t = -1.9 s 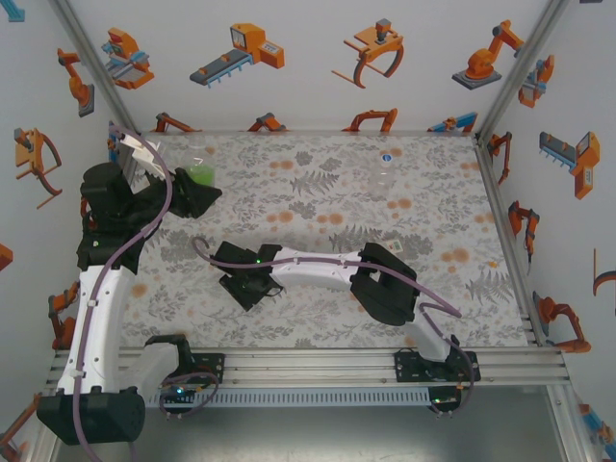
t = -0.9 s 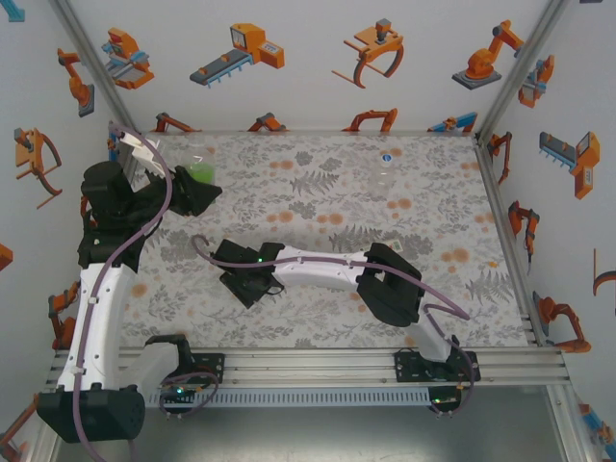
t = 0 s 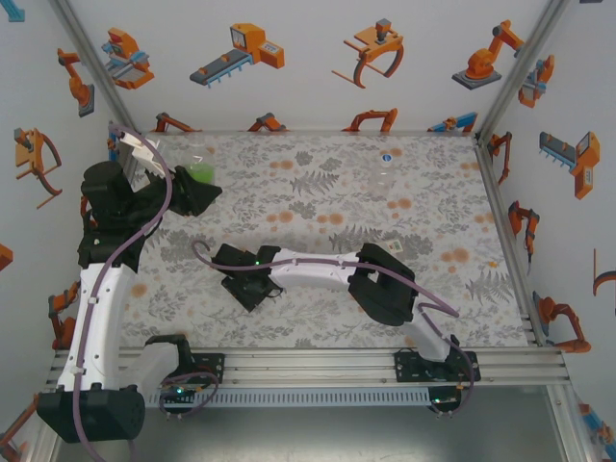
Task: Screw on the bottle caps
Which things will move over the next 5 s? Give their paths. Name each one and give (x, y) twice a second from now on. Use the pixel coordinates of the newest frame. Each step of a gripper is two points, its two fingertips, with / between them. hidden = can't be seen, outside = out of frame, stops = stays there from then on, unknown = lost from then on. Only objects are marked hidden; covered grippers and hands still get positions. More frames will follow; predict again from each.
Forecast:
clear bottle with green base: (199, 167) (199, 166) (200, 165) (200, 165) (201, 165) (201, 165) (201, 166) (201, 166) (201, 166) (206, 167) (224, 177)
robot's left gripper: (198, 168)/(212, 173) (198, 167)/(213, 172) (199, 166)/(213, 170) (199, 166)/(213, 170) (200, 166)/(214, 170) (200, 168)/(214, 172) (200, 168)/(214, 172) (200, 168)/(214, 172) (200, 168)/(214, 172) (201, 168)/(215, 171) (226, 182)/(238, 186)
robot's right gripper: (238, 295)/(248, 286) (240, 292)/(251, 282) (241, 290)/(252, 280) (243, 293)/(254, 283) (241, 289)/(253, 278) (242, 289)/(254, 278) (243, 290)/(255, 279) (246, 291)/(257, 281) (252, 287)/(257, 283) (278, 227)/(283, 227) (300, 223)/(305, 225)

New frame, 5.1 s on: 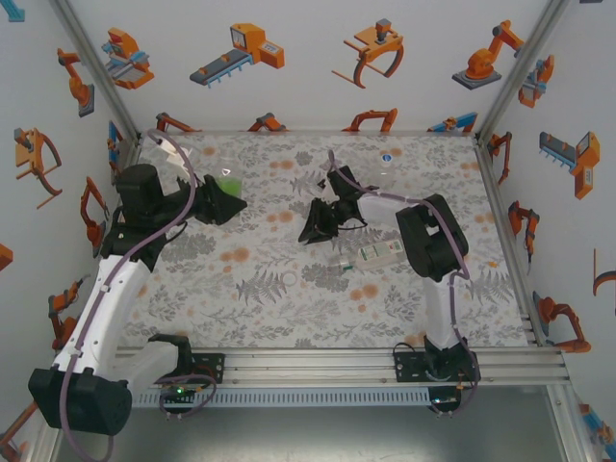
clear bottle with green base: (228, 179) (229, 180) (231, 184) (231, 186) (232, 187) (246, 202) (264, 220) (281, 238) (297, 247) (300, 252) (301, 254)
small clear bottle cap: (305, 244) (317, 244) (315, 234) (313, 237) (312, 241) hidden hidden hidden (329, 241) (325, 242) (324, 244)
robot's left gripper: (227, 182)/(240, 186) (229, 182)/(241, 187) (230, 186)/(242, 190) (229, 188)/(242, 193) (231, 189)/(243, 194) (232, 192)/(245, 197) (251, 208)/(261, 219) (284, 231)/(286, 250) (302, 240)/(301, 262) (302, 243)/(301, 264) (305, 249)/(303, 269)
robot's right gripper: (301, 226)/(306, 229) (314, 227)/(322, 231) (303, 221)/(320, 221) (297, 232)/(313, 228) (299, 231)/(312, 227) (301, 230)/(311, 227) (306, 207)/(316, 204) (321, 208)/(327, 199) (325, 238)/(325, 224) (319, 241)/(318, 227) (319, 250)/(317, 234)

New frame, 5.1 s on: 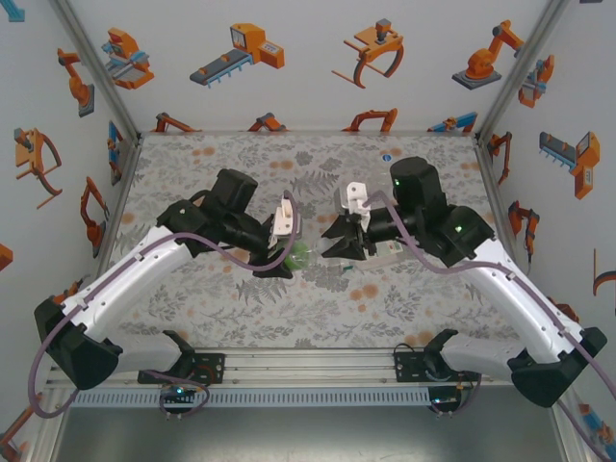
clear bottle with green base: (301, 255) (295, 243) (298, 240) (301, 238) (302, 239) (306, 233) (315, 217) (325, 204) (339, 199) (349, 195) (348, 195)
small clear bottle cap: (323, 244) (314, 234) (316, 232) (319, 229) (320, 230) (323, 223) (330, 205) (337, 189) (345, 184) (352, 179) (350, 181)
robot's left gripper: (304, 248)/(302, 268) (296, 235)/(297, 255) (303, 227)/(304, 248) (305, 230)/(305, 252) (306, 231)/(305, 253) (303, 228)/(305, 250) (299, 213)/(306, 242) (275, 197)/(290, 227) (273, 199)/(290, 222) stops
robot's right gripper: (317, 247)/(316, 232) (316, 214)/(323, 219) (323, 200)/(337, 210) (325, 225)/(330, 203) (317, 236)/(316, 216) (314, 215)/(320, 205) (324, 196)/(332, 201) (338, 164)/(349, 165) (341, 164)/(351, 162) (339, 160)/(357, 155) (349, 187)/(363, 170)

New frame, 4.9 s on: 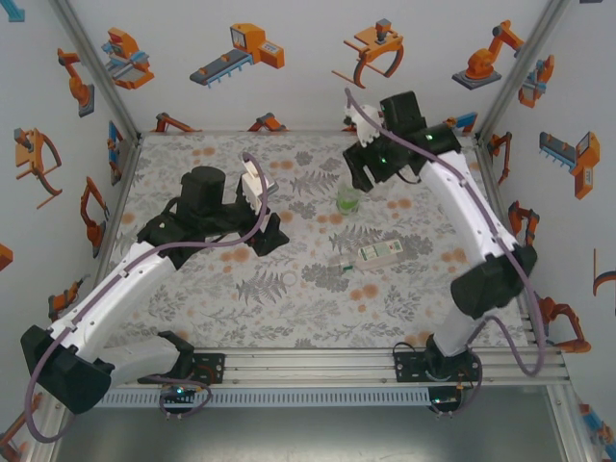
clear labeled bottle with green neck band: (373, 255) (373, 255) (373, 255) (371, 254) (353, 233) (324, 199) (309, 186) (305, 184) (239, 167) (225, 168) (223, 171)
robot's left gripper: (276, 201)/(293, 224) (279, 203)/(294, 228) (280, 207)/(294, 231) (279, 210)/(294, 233) (275, 201)/(291, 228) (284, 187)/(296, 222) (315, 183)/(319, 211) (314, 189)/(316, 207) (246, 171)/(255, 186) (230, 174)/(240, 187) (230, 178)/(240, 191)
robot's right gripper: (347, 170)/(364, 156) (367, 263)/(369, 233) (360, 269)/(356, 242) (349, 267)/(346, 251) (334, 242)/(338, 224) (317, 184)/(320, 169) (315, 178)/(313, 161) (316, 185)/(319, 162) (304, 203)/(319, 194) (285, 242)/(296, 240) (277, 257)/(294, 253)

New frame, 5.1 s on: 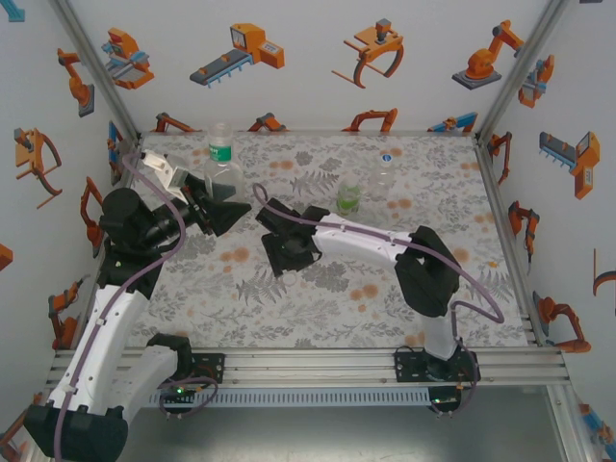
clear labeled bottle with green neck band: (223, 171) (224, 171) (224, 171) (225, 171) (226, 171) (227, 171) (227, 170) (227, 170) (232, 177) (250, 200) (275, 232)
round translucent bottle cap: (289, 278) (289, 278) (289, 278) (289, 278) (291, 279) (297, 282) (298, 282) (300, 283) (303, 281) (320, 246) (330, 221)
robot's left gripper: (230, 178)/(240, 191) (231, 179)/(241, 191) (231, 179)/(241, 191) (231, 178)/(242, 191) (232, 179)/(242, 191) (233, 178)/(243, 190) (233, 178)/(243, 190) (233, 178)/(243, 189) (234, 178)/(243, 190) (252, 211)/(259, 227) (272, 232)/(274, 253)
robot's right gripper: (273, 260)/(290, 255) (273, 268)/(290, 262) (273, 268)/(289, 262) (274, 270)/(288, 265) (279, 269)/(285, 269) (301, 258)/(317, 262) (285, 270)/(302, 267) (288, 271)/(303, 267) (289, 270)/(302, 267) (308, 231)/(320, 228) (320, 202)/(325, 190)

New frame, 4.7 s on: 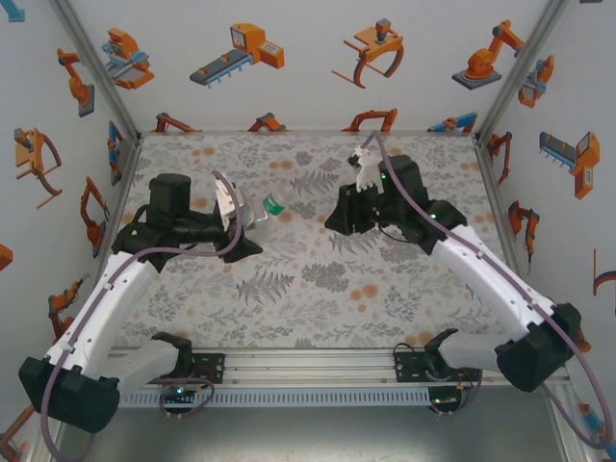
clear labeled bottle with green neck band: (260, 213) (286, 245) (290, 244) (294, 244) (296, 251) (291, 247) (286, 243) (289, 235) stops
round translucent bottle cap: (330, 224) (329, 218) (332, 231) (333, 230) (336, 236) (329, 236) (322, 236) (327, 227) (329, 225) (332, 227) hidden
robot's left gripper: (260, 219)/(266, 238) (279, 242)/(280, 263) (285, 240)/(285, 262) (288, 241)/(288, 262) (290, 250)/(288, 270) (283, 245)/(282, 265) (277, 240)/(278, 261) (289, 227)/(289, 250) (291, 229)/(291, 252) stops
robot's right gripper: (325, 206)/(335, 202) (321, 215)/(322, 199) (323, 233)/(321, 215) (324, 235)/(322, 217) (323, 245)/(320, 226) (314, 223)/(320, 216) (318, 217)/(325, 228) (325, 198)/(342, 194) (325, 244)/(323, 216) (321, 237)/(318, 218) (319, 215)/(326, 207)

